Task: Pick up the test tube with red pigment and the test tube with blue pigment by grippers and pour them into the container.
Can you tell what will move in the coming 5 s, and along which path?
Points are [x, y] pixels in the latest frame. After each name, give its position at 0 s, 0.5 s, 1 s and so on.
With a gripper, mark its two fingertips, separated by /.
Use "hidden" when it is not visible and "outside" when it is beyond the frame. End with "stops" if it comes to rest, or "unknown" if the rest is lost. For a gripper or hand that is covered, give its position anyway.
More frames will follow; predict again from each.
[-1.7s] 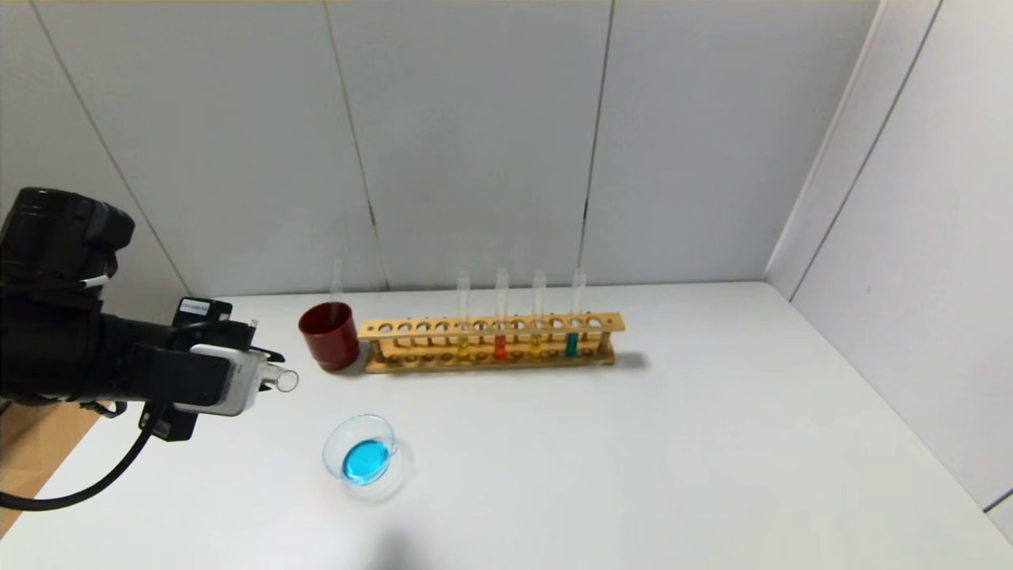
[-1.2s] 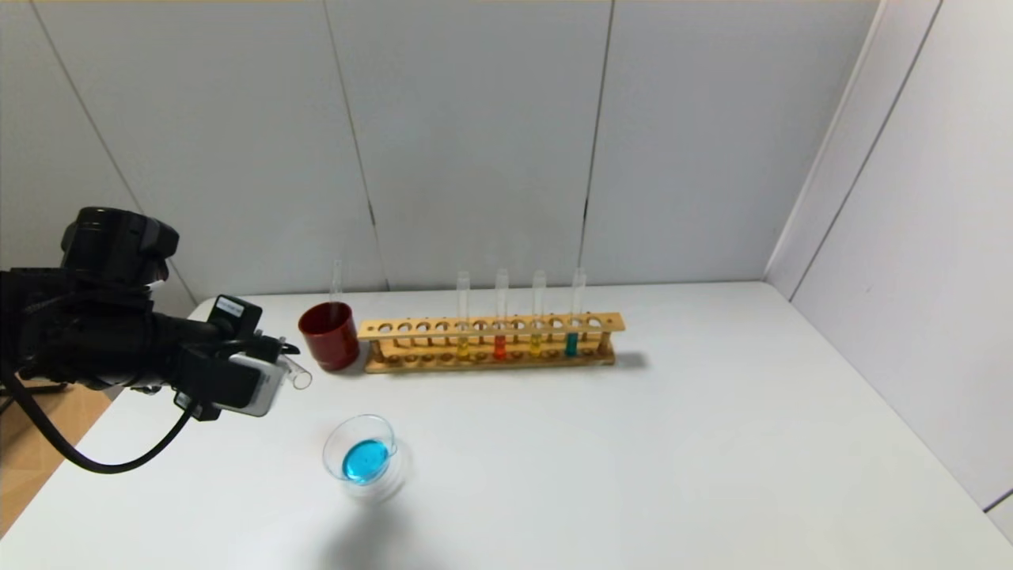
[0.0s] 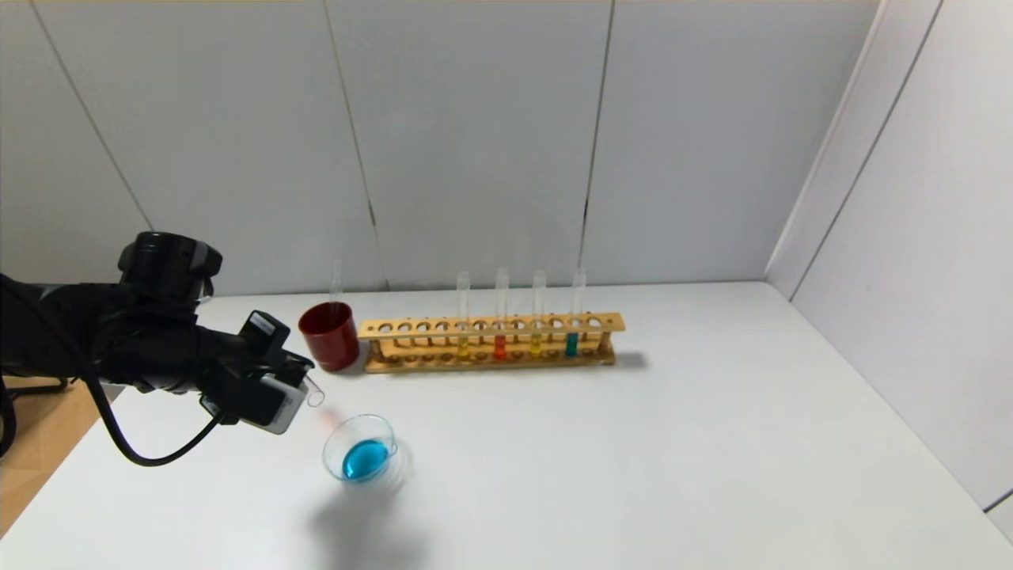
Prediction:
glass test tube with red pigment: [294, 377] [301, 377] [308, 377] [313, 379] [317, 382] [319, 384] [321, 380] [323, 376] [325, 370] [325, 360] [323, 353]
robot's left gripper: [306, 362]/[300, 373] [309, 364]/[302, 374] [314, 366]/[307, 375] [325, 365]/[318, 374] [329, 370]/[322, 378] [328, 373]/[320, 381] [333, 370]/[325, 378] [334, 370]/[326, 378] [335, 366]/[326, 373] [342, 365]/[333, 371] [335, 349]/[325, 354]

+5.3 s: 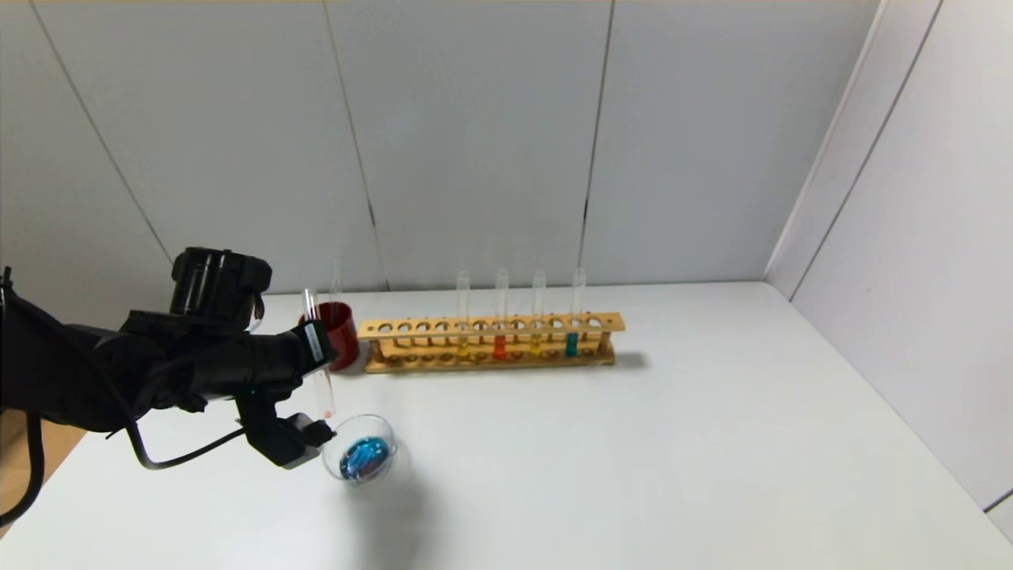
glass test tube with red pigment: [318, 353] [320, 347] [289, 263] [253, 195] [274, 224] [284, 240] [295, 255] [306, 273] [318, 292] [327, 305] [329, 309]
robot's left gripper: [332, 351]/[322, 356] [333, 348]/[324, 354] [311, 247]/[309, 260] [253, 173]/[261, 183] [285, 209]/[293, 210] [295, 223]/[302, 224] [299, 238]/[307, 239] [308, 257]/[315, 259] [303, 265]/[326, 270] [285, 245]/[331, 259] [223, 143]/[285, 162]

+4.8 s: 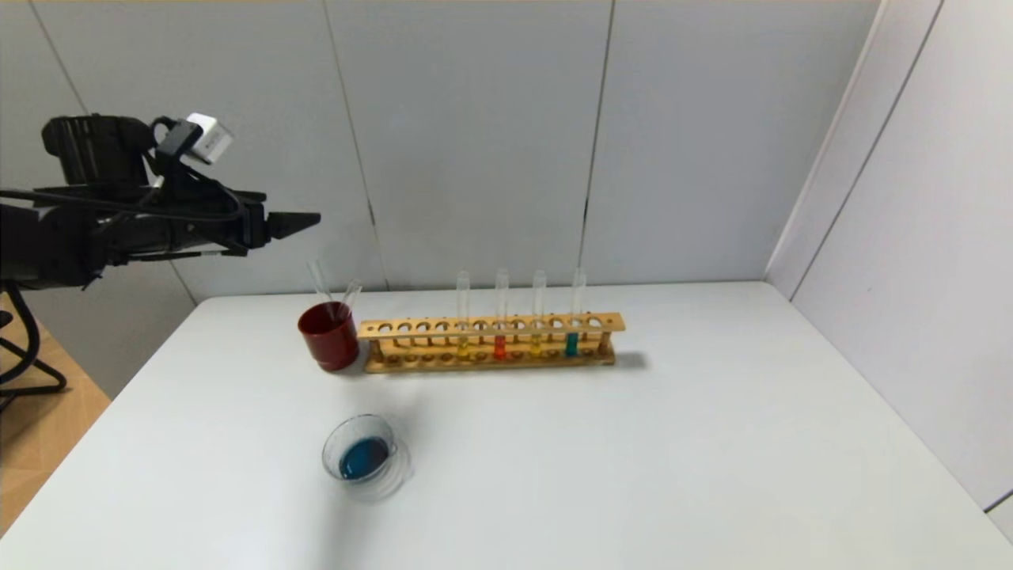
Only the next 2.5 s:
robot's left gripper: [259, 187]/[311, 204] [118, 94]/[208, 114] outside outside outside outside

